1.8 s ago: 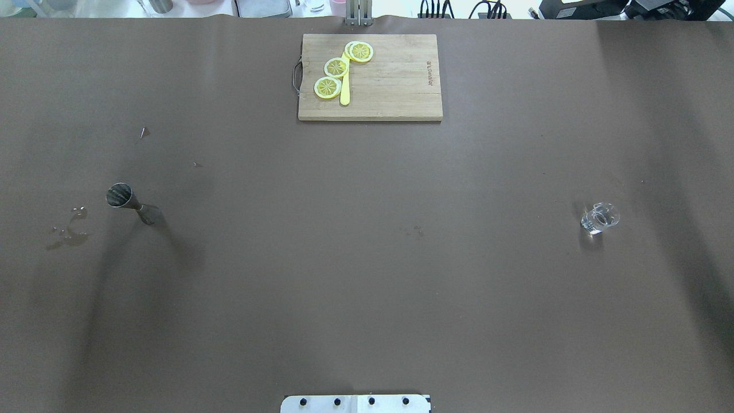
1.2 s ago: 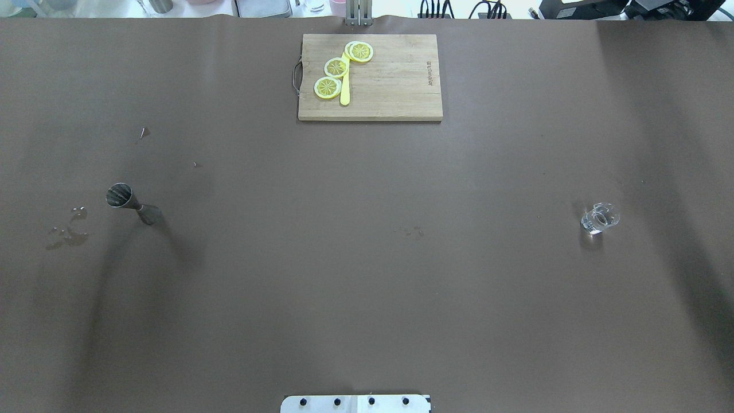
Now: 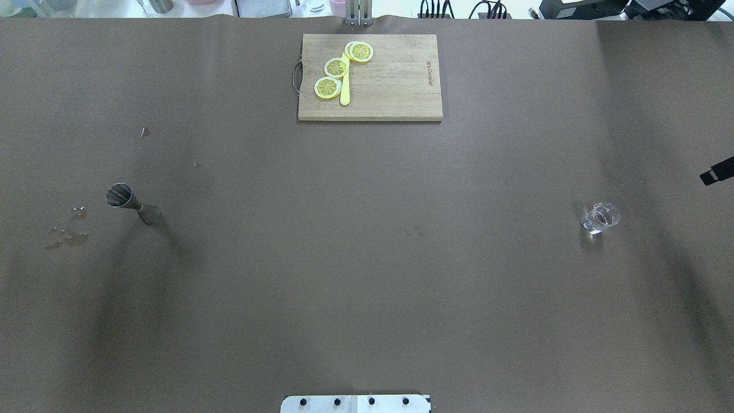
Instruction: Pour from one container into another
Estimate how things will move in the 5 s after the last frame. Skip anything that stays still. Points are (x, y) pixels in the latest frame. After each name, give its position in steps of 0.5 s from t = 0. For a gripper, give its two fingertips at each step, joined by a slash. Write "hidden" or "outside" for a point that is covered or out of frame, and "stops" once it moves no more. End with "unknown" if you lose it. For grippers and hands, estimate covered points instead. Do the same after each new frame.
robot's left gripper: outside outside outside outside outside/(30, 73) (12, 81)/(68, 80) (34, 96)/(90, 92) (52, 121)/(105, 115) (71, 153)/(120, 145) (84, 176)/(131, 169) (92, 190)/(138, 184)
robot's right gripper: (704, 180)/outside (684, 187)/(722, 173) (678, 201)/(717, 186) (683, 220)/(722, 202) (684, 223)/(722, 206) (665, 221)/(700, 205) (647, 225)/(680, 203) (640, 232)/(670, 207) (628, 233)/(658, 210) (618, 233)/(647, 210) (601, 239)/(629, 215)

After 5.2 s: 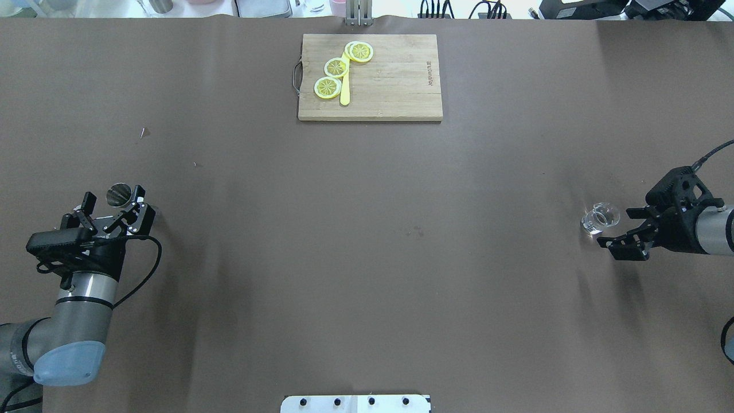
steel jigger: (132, 203) (132, 203) (132, 203) (132, 203) (132, 203) (132, 203) (130, 200) (130, 196) (150, 192) (182, 190) (214, 187)
robot's left gripper: (95, 193)/(141, 187) (107, 197)/(151, 191) (115, 199)/(157, 194) (120, 199)/(156, 194) (124, 198)/(154, 194) (131, 197)/(147, 194) (135, 195)/(145, 193) (136, 190)/(146, 189) (148, 187)/(159, 187) (173, 189)/(183, 189) (213, 187)/(223, 189)
robot's right gripper: (599, 241)/(626, 214) (599, 243)/(624, 215) (597, 242)/(622, 215) (589, 236)/(614, 209) (592, 231)/(616, 204) (589, 223)/(613, 196) (589, 225)/(612, 198) (587, 226)/(609, 199) (584, 227)/(604, 202) (583, 226)/(600, 204) (583, 224)/(595, 209)

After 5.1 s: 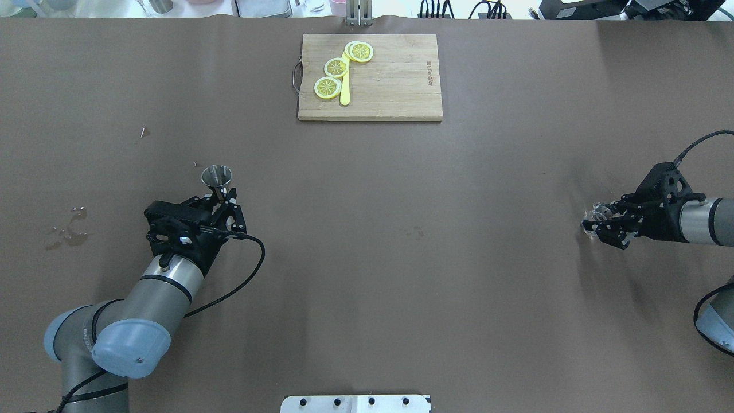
steel jigger: (220, 187) (264, 186) (308, 184) (346, 185) (365, 191) (384, 197) (390, 198) (393, 198) (396, 197) (402, 195) (406, 194)
small clear glass cup: (601, 218) (602, 204) (603, 190) (599, 177) (580, 167) (562, 157) (536, 165) (507, 178) (479, 190) (466, 189) (456, 184)
robot's left gripper: (224, 188)/(235, 190) (273, 187)/(283, 192) (313, 186)/(321, 193) (349, 181)/(354, 190) (371, 179)/(375, 189) (386, 194)/(388, 204) (390, 200)/(392, 211) (391, 198)/(393, 208) (397, 197)/(398, 207) (402, 195)/(404, 205) (405, 194)/(407, 204)
robot's right gripper: (583, 224)/(595, 210) (583, 225)/(594, 211) (584, 212)/(594, 196) (581, 184)/(591, 165) (563, 174)/(572, 153) (543, 168)/(553, 147) (525, 181)/(534, 160) (493, 197)/(503, 175) (466, 209)/(475, 187) (457, 208)/(465, 184) (448, 202)/(456, 179)

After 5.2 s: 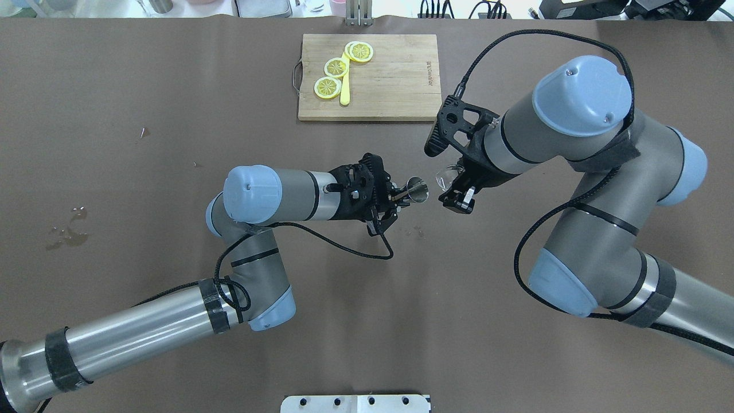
small clear glass cup: (451, 182) (447, 183) (445, 186) (445, 189) (445, 191) (445, 194) (443, 195) (441, 194) (440, 193) (442, 192) (446, 189)

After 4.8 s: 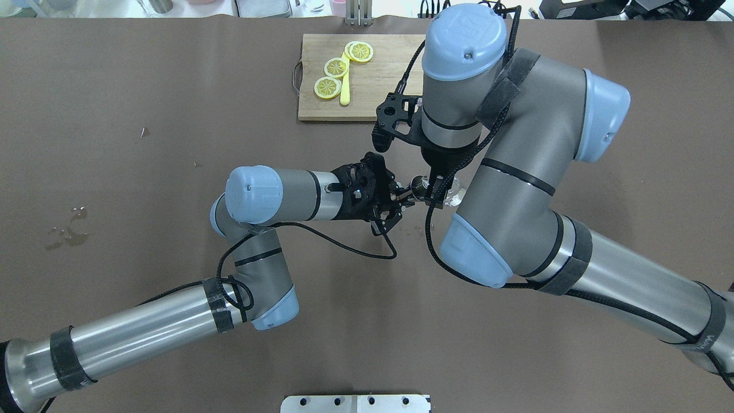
steel jigger: (411, 193) (412, 192) (412, 190) (393, 179) (375, 168) (330, 152) (263, 129) (203, 106) (151, 100) (116, 109) (106, 119)
small clear glass cup: (444, 192) (458, 182) (513, 166) (553, 171) (594, 176) (622, 184) (637, 195) stops
robot's left gripper: (412, 193)/(413, 203) (413, 193)/(415, 204) (414, 191)/(416, 202) (411, 183)/(413, 193) (388, 170)/(391, 180) (340, 150)/(346, 160) (268, 126)/(277, 134) (203, 101)/(214, 106) (157, 98)/(168, 99) (122, 111)/(133, 110) (109, 121)/(120, 119)
robot's right gripper: (437, 203)/(444, 180) (447, 193)/(454, 170) (503, 184)/(511, 160) (560, 187)/(569, 164) (584, 186)/(595, 167) (602, 193)/(613, 176) (620, 202)/(632, 186) stops

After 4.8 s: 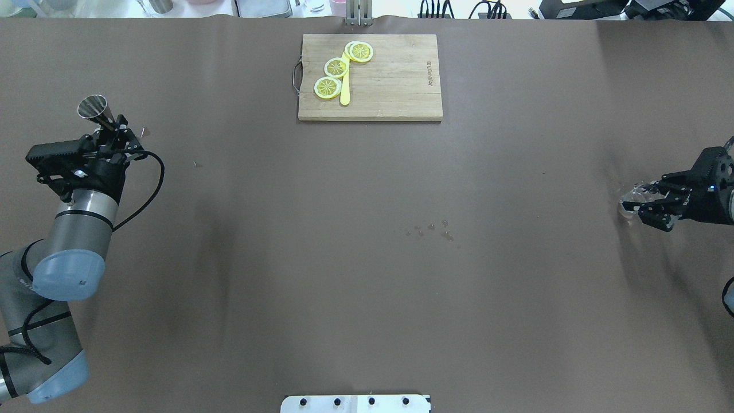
steel jigger: (105, 118) (107, 120) (118, 121) (120, 124) (124, 126) (130, 131) (133, 136) stops
robot's left gripper: (113, 119)/(124, 118) (110, 122)/(121, 120) (123, 123)/(133, 120) (124, 126)/(134, 123) (128, 127)/(138, 124) (128, 130)/(140, 126) (127, 131)/(144, 125) (116, 137)/(157, 124) (113, 134)/(155, 121) (107, 130)/(150, 117) (97, 127)/(143, 115)
robot's right gripper: (624, 204)/(634, 189) (624, 203)/(635, 188) (625, 207)/(641, 185) (628, 213)/(648, 184) (647, 217)/(667, 187) (693, 223)/(711, 196) outside outside outside outside outside

